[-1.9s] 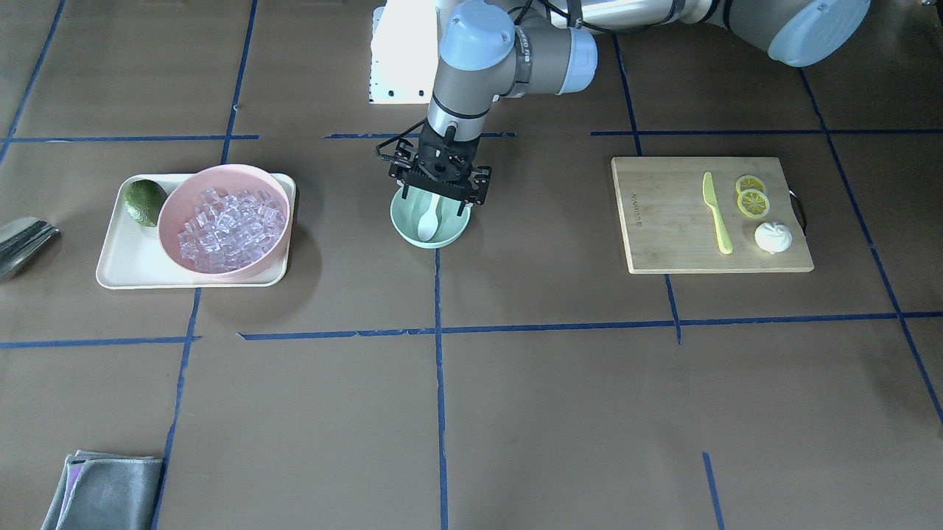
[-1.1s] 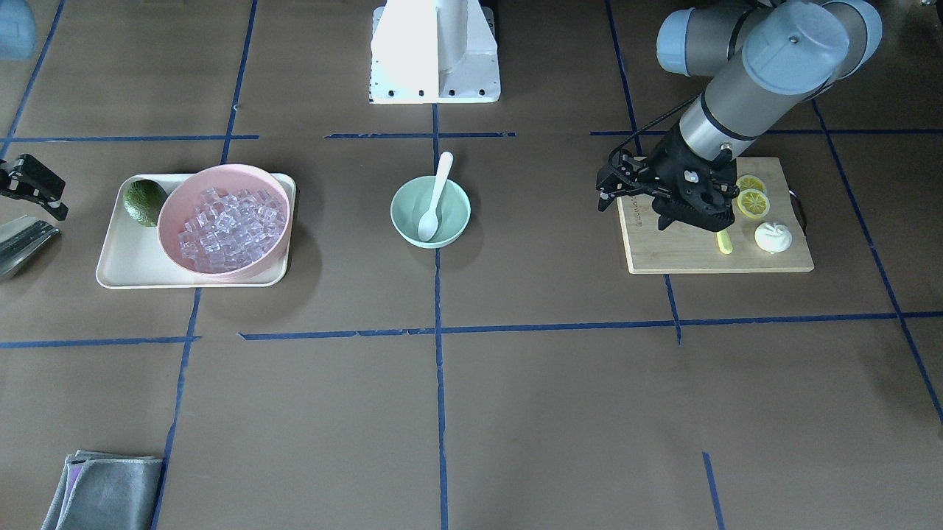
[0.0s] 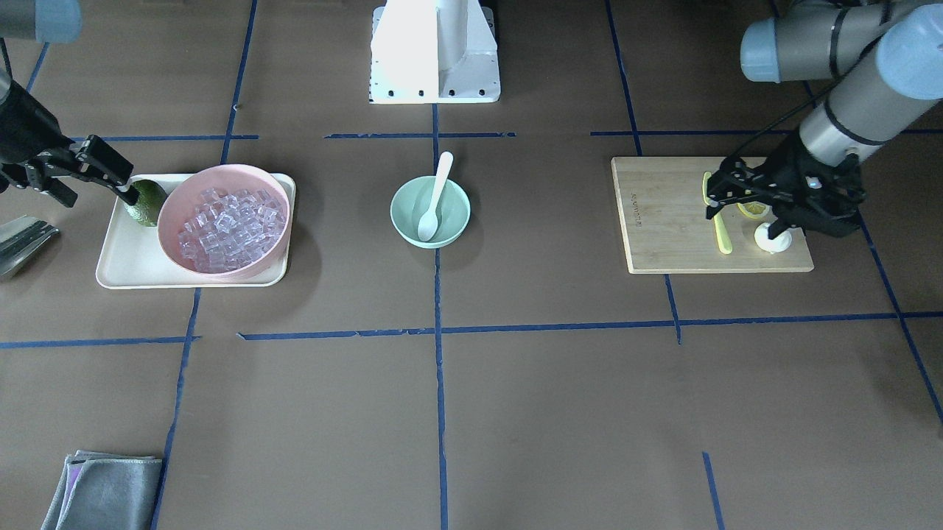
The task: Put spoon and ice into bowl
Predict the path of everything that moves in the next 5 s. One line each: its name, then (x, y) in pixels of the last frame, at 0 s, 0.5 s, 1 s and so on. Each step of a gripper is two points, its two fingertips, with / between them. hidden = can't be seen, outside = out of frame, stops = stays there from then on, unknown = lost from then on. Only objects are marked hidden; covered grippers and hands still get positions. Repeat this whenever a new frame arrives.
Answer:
clear ice cube: (222, 224) (222, 224) (222, 224) (222, 224) (222, 224) (222, 224) (222, 223) (222, 223) (267, 215) (347, 202) (387, 204)
robot's left gripper: (767, 233)/(711, 214) (881, 219)/(821, 199) stops
robot's right gripper: (135, 200)/(78, 202) (224, 202)/(168, 201) (251, 212)/(199, 207) (246, 222)/(204, 218) (241, 223)/(201, 221) (240, 224)/(204, 222) (240, 224)/(206, 222) (229, 224)/(216, 223) (275, 216)/(261, 214) (371, 199)/(358, 196) (422, 214)/(410, 211)

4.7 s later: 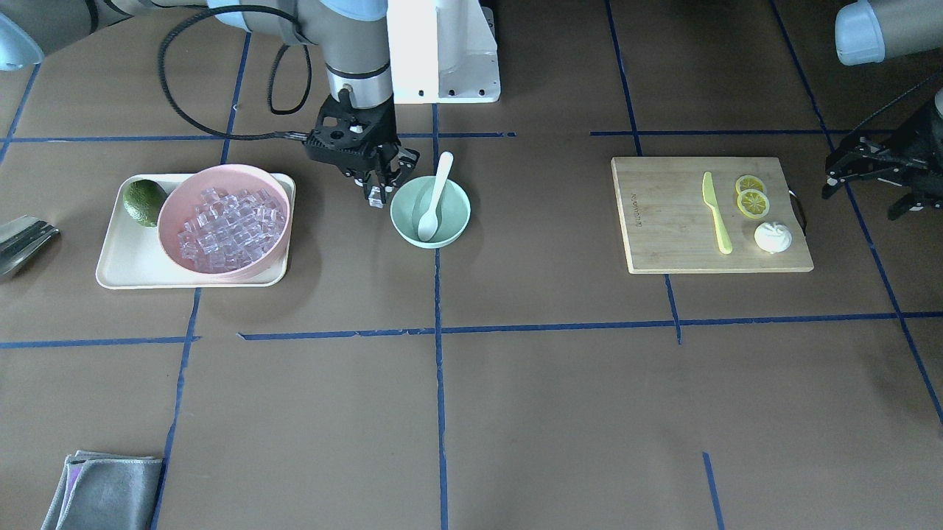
clear ice cube: (376, 197) (393, 208) (410, 220) (427, 231) stops
robot's left gripper: (886, 213)/(825, 194) (886, 216)/(825, 197) (885, 216)/(825, 197) (885, 216)/(825, 198) (885, 216)/(825, 197) (901, 208)/(841, 193) outside outside outside outside outside
robot's right gripper: (399, 204)/(386, 201) (424, 216)/(412, 214) (427, 218)/(412, 215) (442, 216)/(404, 208) (392, 233)/(337, 226) (205, 257)/(139, 262) (28, 250)/outside outside outside outside outside

